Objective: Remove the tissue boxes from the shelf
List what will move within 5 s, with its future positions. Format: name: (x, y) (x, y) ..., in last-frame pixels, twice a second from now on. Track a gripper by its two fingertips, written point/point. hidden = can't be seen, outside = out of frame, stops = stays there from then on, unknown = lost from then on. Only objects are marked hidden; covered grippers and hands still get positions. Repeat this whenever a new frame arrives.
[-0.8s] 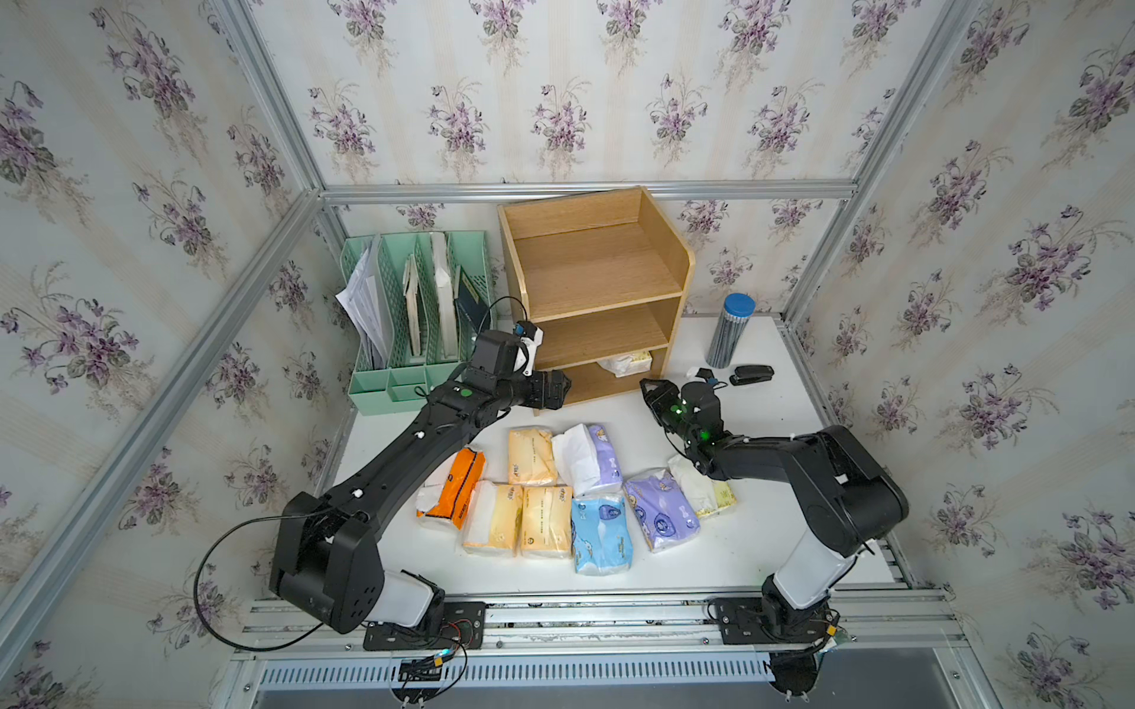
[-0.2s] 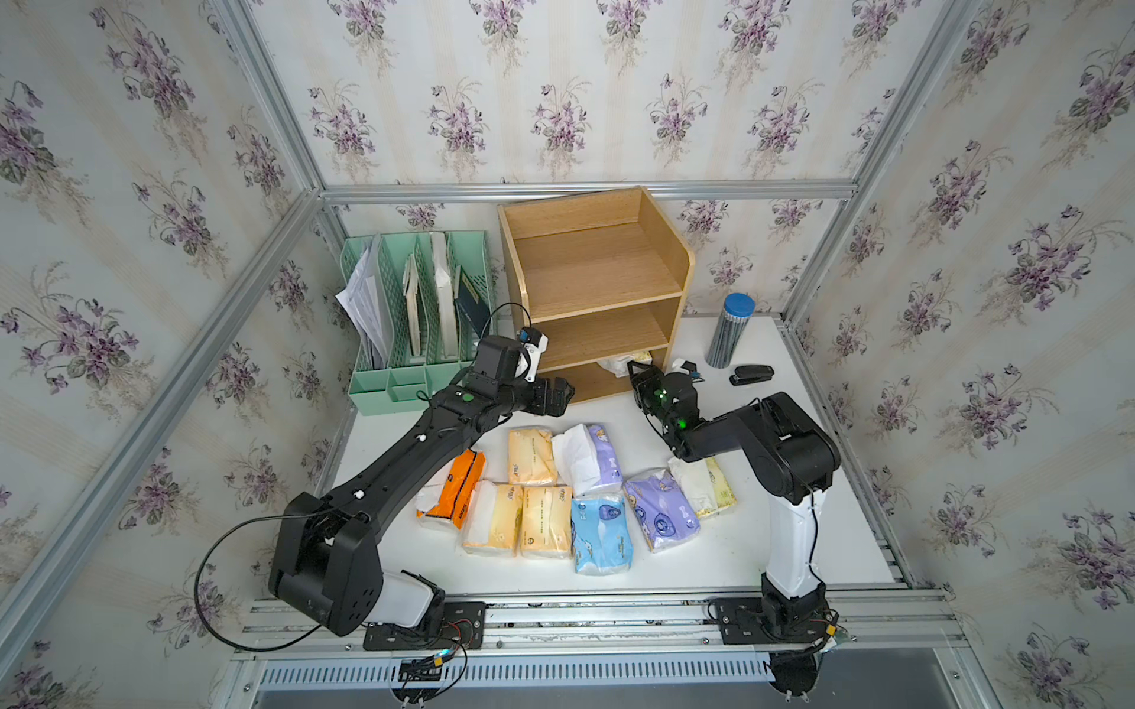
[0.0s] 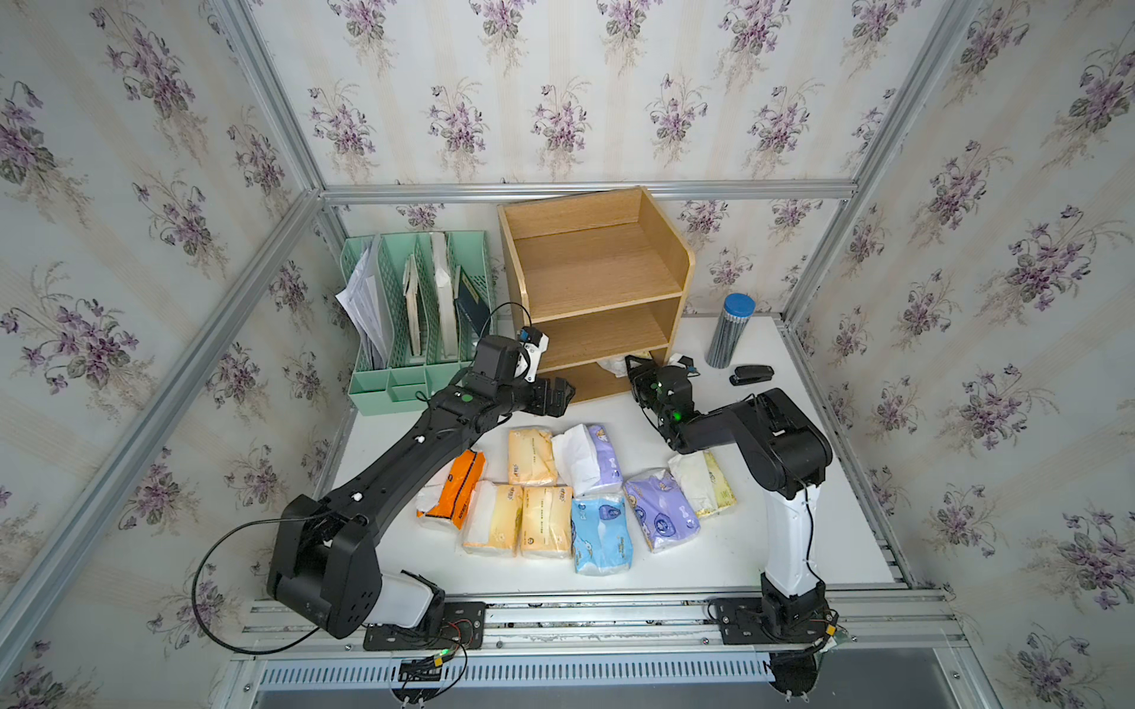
white and yellow tissue pack: (622, 360) (624, 360) (623, 365) (627, 392) (632, 414) (635, 417) (636, 425) (643, 440) stops
robot's left gripper: (535, 383)/(574, 391) (536, 383)/(575, 392) (537, 379)/(576, 388) (534, 372)/(574, 379) (520, 367)/(563, 374) (501, 372)/(546, 375) (494, 376)/(540, 378) (486, 372)/(533, 373) (408, 397)/(463, 394) (378, 422)/(428, 413) (410, 430)/(454, 424)
robot's right gripper: (628, 357)/(631, 370) (627, 359)/(630, 370) (632, 369)/(632, 370) (642, 407)/(642, 408) (649, 417)/(657, 428) (643, 378)/(663, 388) (638, 401)/(655, 406) (647, 421)/(671, 426) (705, 373)/(747, 384) (733, 401)/(777, 413) (733, 406)/(777, 416)

